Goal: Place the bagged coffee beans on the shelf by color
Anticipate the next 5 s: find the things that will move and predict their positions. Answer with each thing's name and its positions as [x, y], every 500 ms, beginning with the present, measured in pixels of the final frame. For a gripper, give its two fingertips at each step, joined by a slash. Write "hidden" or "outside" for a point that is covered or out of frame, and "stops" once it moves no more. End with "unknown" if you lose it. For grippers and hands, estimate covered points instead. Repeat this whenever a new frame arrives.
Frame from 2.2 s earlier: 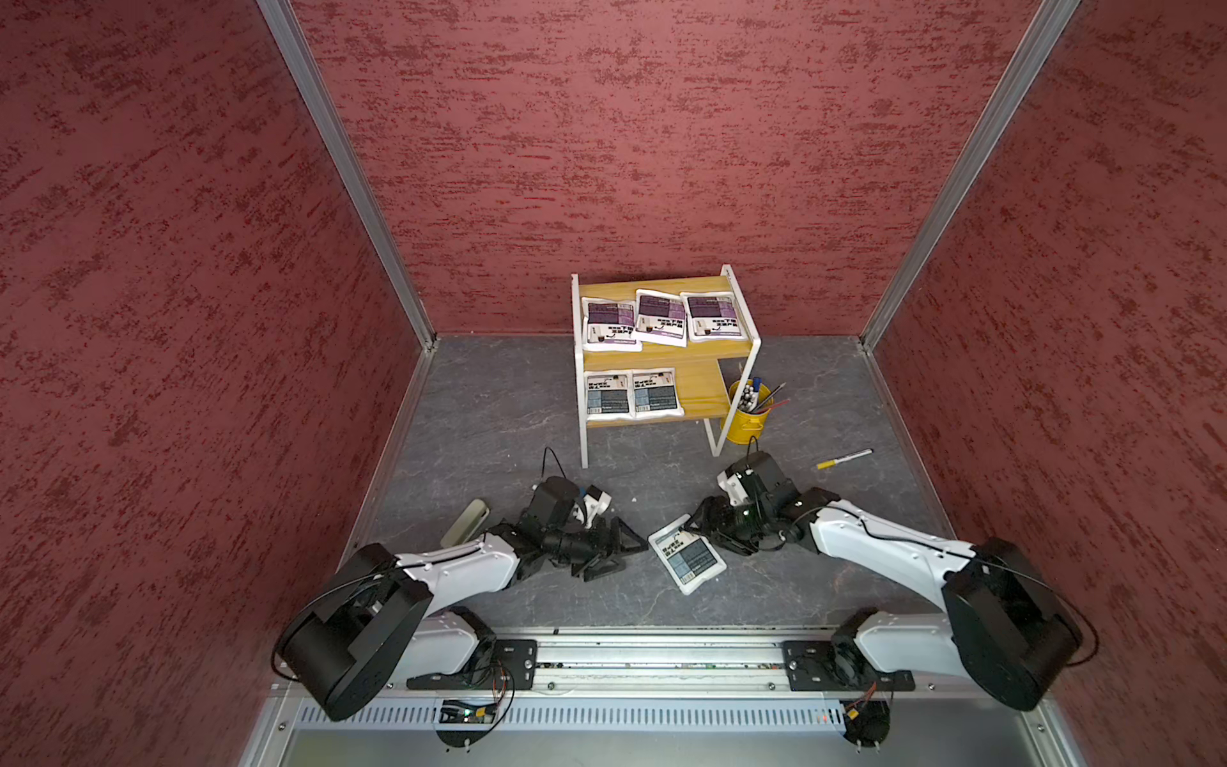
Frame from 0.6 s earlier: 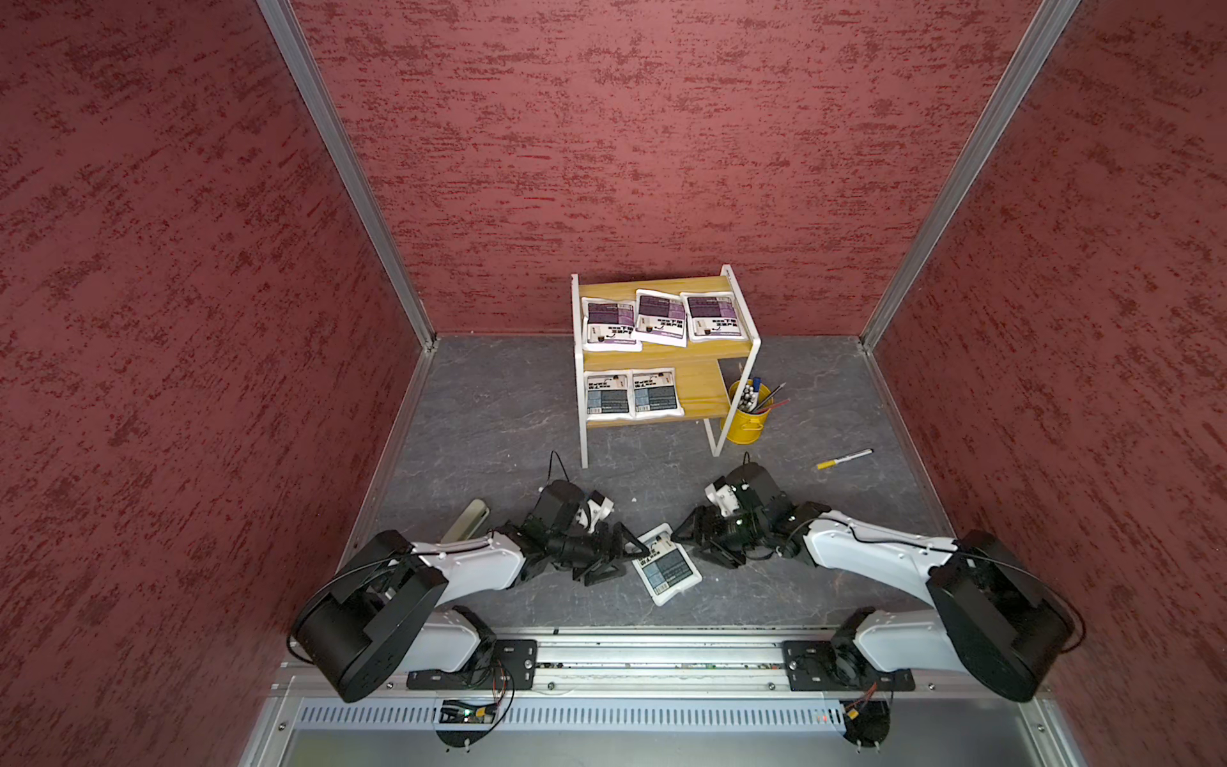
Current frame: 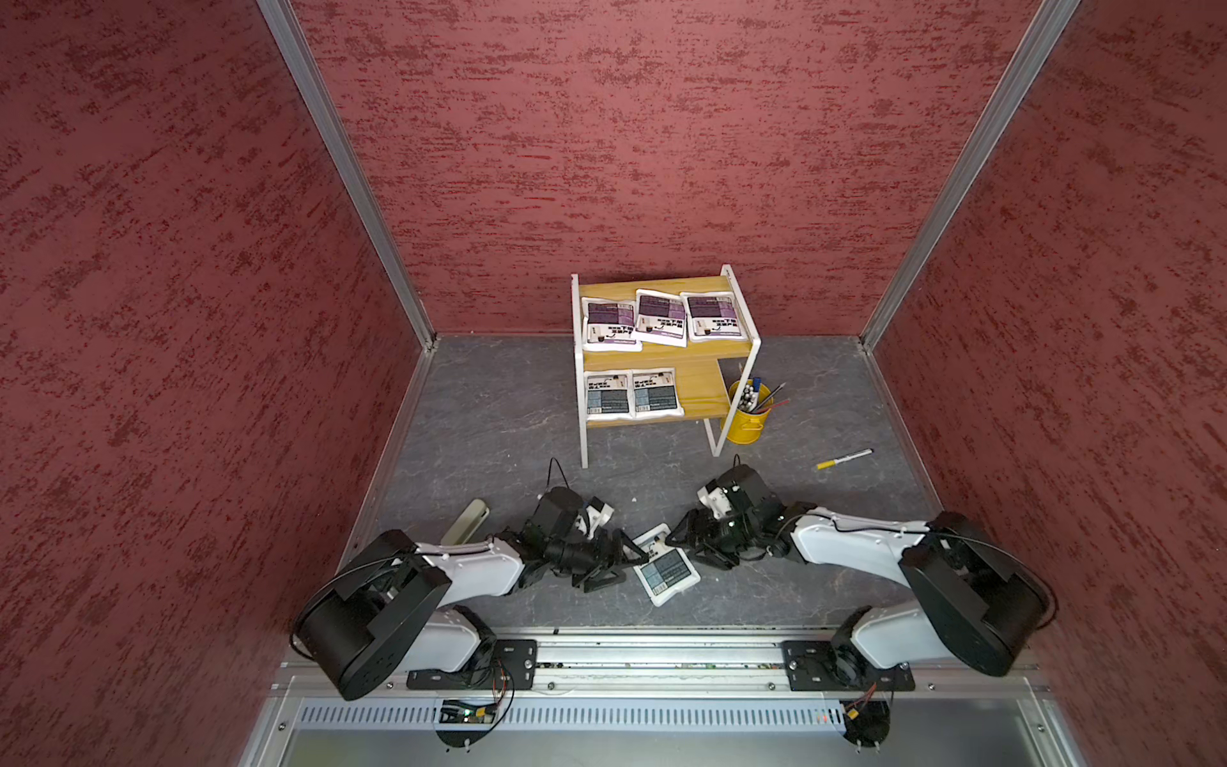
white and blue-grey coffee bag: [661, 564] [635, 568] [635, 564] [637, 560] [637, 546] [633, 519] [625, 497] [617, 475] [612, 462] [613, 462] [647, 457]
robot's left gripper: [625, 578]/[648, 561] [628, 576]/[646, 561] [629, 571]/[639, 563] [632, 566]/[635, 563] [631, 559]/[633, 557] [629, 511]/[631, 509] [615, 478]/[616, 477] [610, 469]/[612, 467] [611, 472]/[612, 470] [612, 471]/[613, 469] [599, 475]/[604, 465]
robot's right gripper: [666, 544]/[687, 558] [643, 546]/[658, 562] [643, 546]/[658, 563] [643, 545]/[658, 563] [657, 545]/[674, 563] [676, 514]/[689, 532] [646, 502]/[654, 517] [625, 493]/[631, 506] [627, 480]/[630, 487] [624, 482]/[625, 485] [642, 484]/[643, 485]

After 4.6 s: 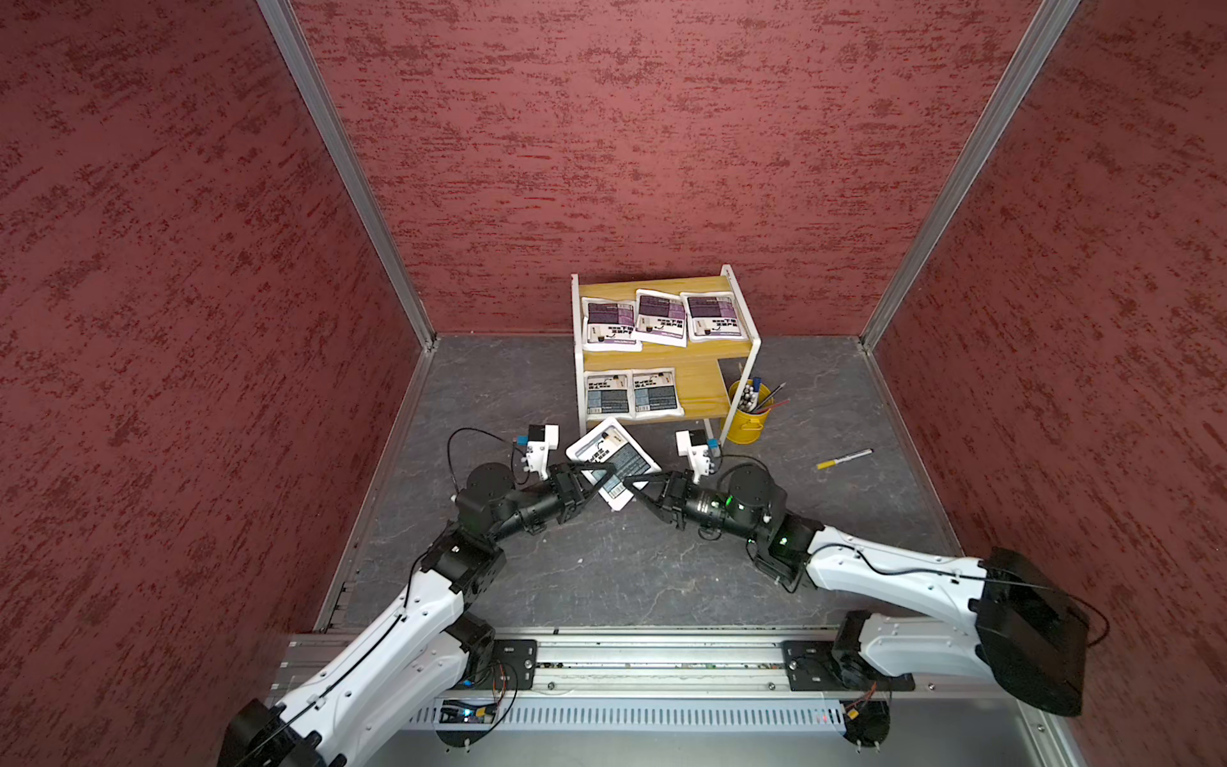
white and blue-grey coffee bag: [613, 462] [656, 455] [697, 427] [695, 395] stops
robot's left gripper: [613, 473]/[615, 469] [591, 474]/[595, 463] [574, 488]/[578, 476] [571, 495]/[575, 483] [571, 502]/[575, 490] [569, 507]/[573, 495] [570, 512]/[574, 499] stops
robot's right gripper: [625, 482]/[625, 483] [652, 485]/[653, 486] [706, 451]/[707, 453] [696, 410]/[697, 412] [692, 395]/[692, 397] [696, 394]/[697, 399] [706, 394]/[707, 397] [705, 393]/[706, 397] [703, 393]/[706, 408] [700, 402]/[706, 426] [704, 428]/[721, 460]

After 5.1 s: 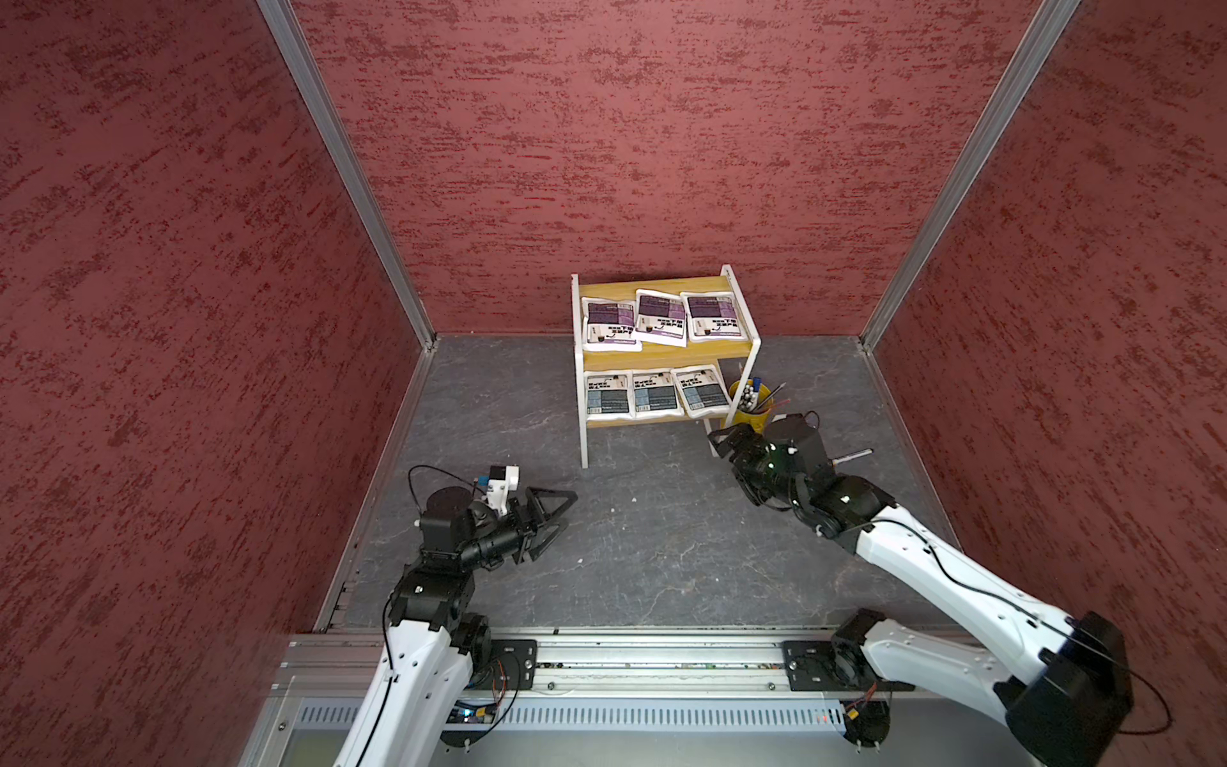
robot's left gripper: [567, 522]/[576, 497] [550, 509]/[570, 480] [499, 484]/[541, 467] [485, 459]/[531, 450] [477, 444]/[523, 435] [468, 439]/[515, 432] [470, 435]/[515, 429] [474, 431]/[518, 427] [479, 430]/[522, 427] stops
robot's right gripper: [711, 435]/[733, 468] [771, 440]/[812, 466] [791, 430]/[836, 449] [784, 426]/[830, 432] [782, 422]/[827, 425] [785, 420]/[830, 423] [786, 427]/[831, 430] [786, 432]/[830, 434] [785, 424]/[829, 427] [776, 427]/[818, 426] [775, 427]/[818, 426]

